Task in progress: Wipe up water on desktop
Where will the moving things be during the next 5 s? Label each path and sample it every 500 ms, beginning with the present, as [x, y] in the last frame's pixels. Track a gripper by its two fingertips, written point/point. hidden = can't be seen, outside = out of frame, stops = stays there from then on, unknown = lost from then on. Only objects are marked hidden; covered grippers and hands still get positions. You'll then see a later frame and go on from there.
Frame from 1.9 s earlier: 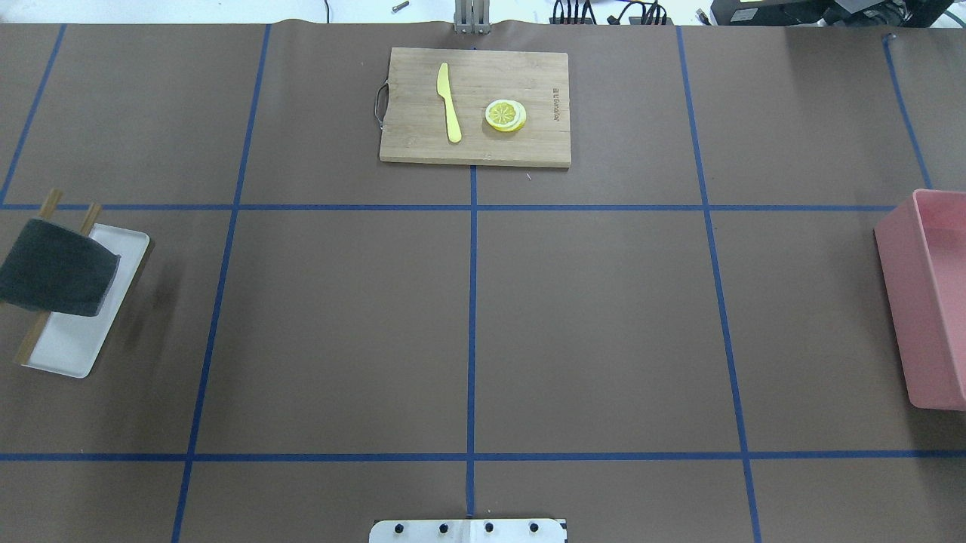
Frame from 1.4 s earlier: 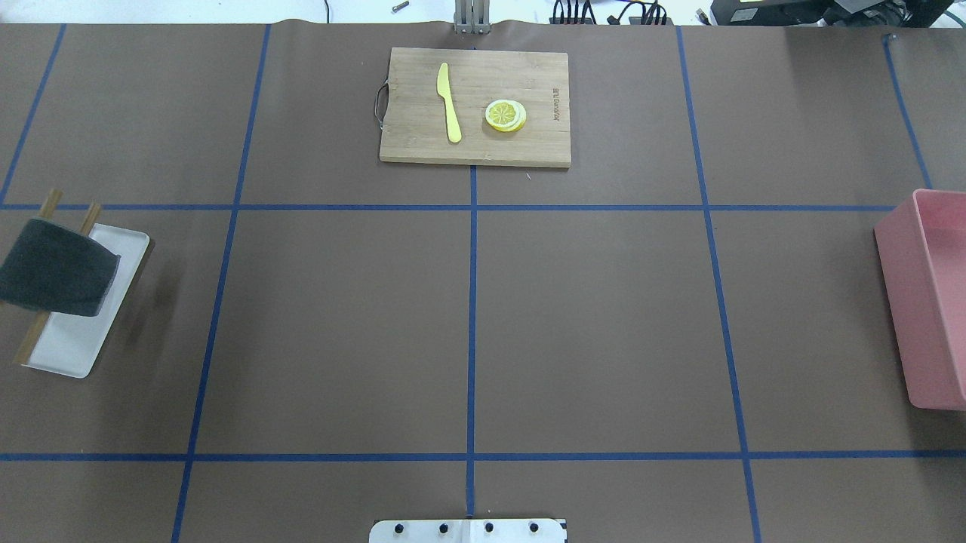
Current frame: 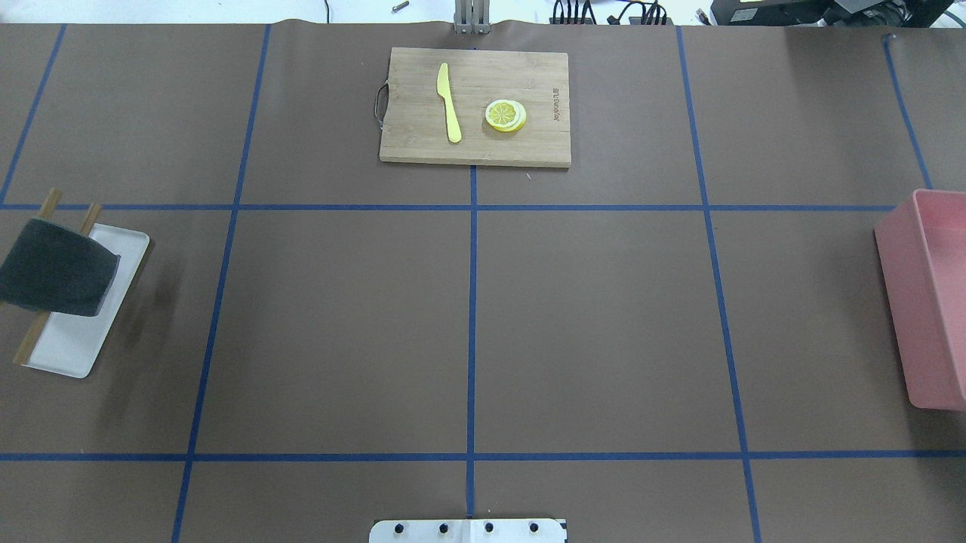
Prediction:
dark gray cloth: [57, 268] [57, 268] [57, 268] [57, 268] [57, 268] [60, 270] [60, 270] [60, 271] [55, 268] [43, 250] [37, 199]
robot's left gripper: outside outside outside outside/[26, 223] [0, 237]/[36, 248] [20, 246]/[41, 252] [25, 250]/[39, 254] [28, 253]/[36, 256] [21, 250]/[28, 252] [5, 238]/[7, 238] outside

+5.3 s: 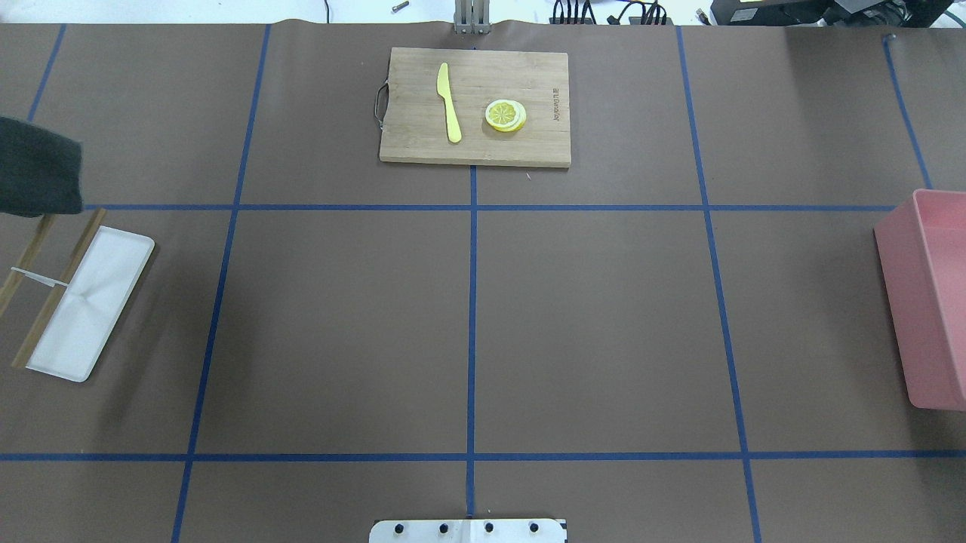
dark gray cloth: [33, 169] [138, 172] [242, 176] [347, 179] [422, 208] [483, 228] [517, 238] [523, 242] [525, 246] [516, 258] [519, 252]
robot's left gripper: outside [37, 118]/[39, 117] [168, 119]/[170, 118] [317, 149]/[319, 147] [406, 181]/[408, 179] [465, 201]/[467, 199] [495, 202]/[496, 199] [504, 212]/[505, 210] [502, 216]/[503, 213] [485, 221]/[488, 217] [400, 238]/[444, 200]
robot's right gripper: outside outside [882, 161]/[941, 157] [651, 192]/[705, 169] [576, 255]/[629, 211] [539, 265]/[591, 217] [528, 273]/[578, 226] [531, 266]/[570, 229] [550, 243]/[553, 241] [555, 240]/[556, 238] [554, 225]/[555, 224]

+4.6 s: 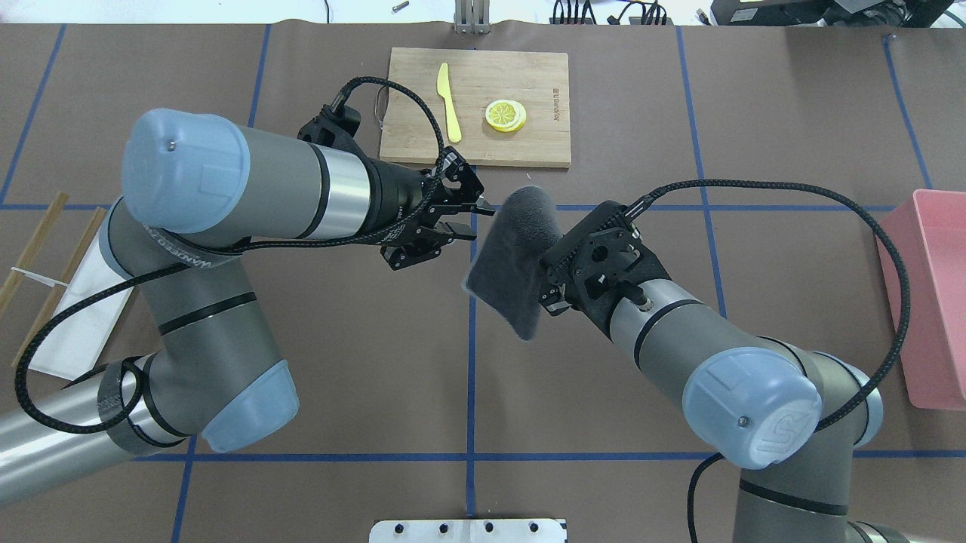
dark gray cloth: [515, 261] [520, 250] [538, 237] [584, 232] [631, 239] [665, 260] [699, 281] [722, 296] hidden hidden [574, 300]
robot's left gripper: [474, 228]/[484, 215] [376, 232]/[424, 195] [269, 194]/[331, 188] [102, 137]/[177, 160] outside outside outside outside outside stops
robot's right gripper: [554, 238]/[555, 237] [555, 221]/[556, 220] [564, 207]/[566, 205] [603, 209]/[605, 208] [678, 211]/[680, 210] [772, 236]/[774, 235] [802, 269]/[804, 268] [688, 284]/[690, 284] [560, 300]/[562, 301] [477, 282]/[478, 283] [570, 306]/[571, 306]

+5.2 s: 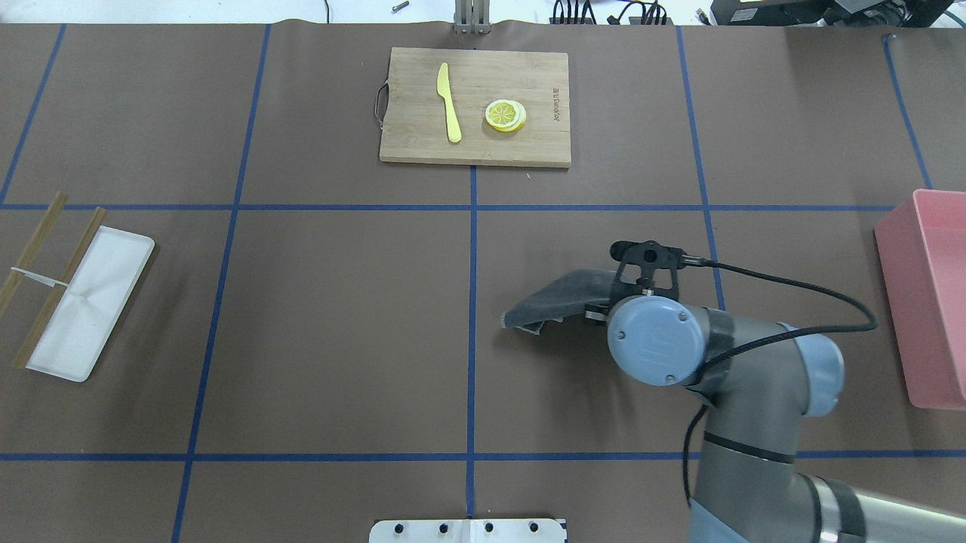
dark gray cloth: [574, 300] [704, 335] [704, 346] [571, 326] [564, 322] [623, 325] [678, 329] [699, 338] hidden hidden hidden
robot's right gripper: [620, 316]/[621, 316] [794, 345]/[796, 345] [740, 333]/[742, 333] [572, 301]/[574, 301] [520, 283]/[521, 284] [622, 307]/[623, 307] [779, 342]/[781, 342] [749, 340]/[751, 340] [592, 322]/[594, 322] [494, 269]/[496, 270] [583, 210]/[585, 211]

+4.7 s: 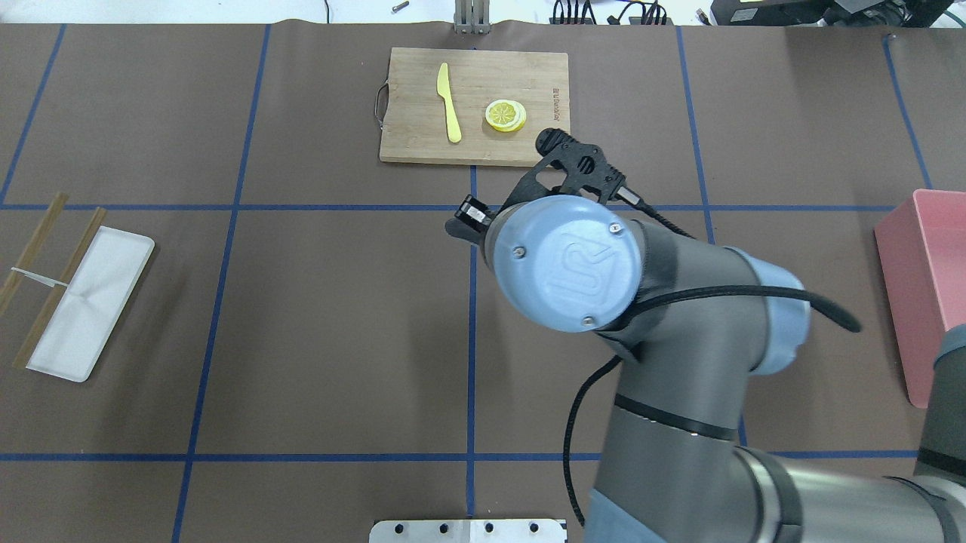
dark gray cloth: hidden [715, 186] [825, 181] [916, 176] hidden hidden hidden hidden [958, 320] stops
robot's right gripper: [509, 235]/[510, 236] [667, 183]/[669, 184] [882, 155]/[884, 155] outside outside outside outside outside outside outside outside

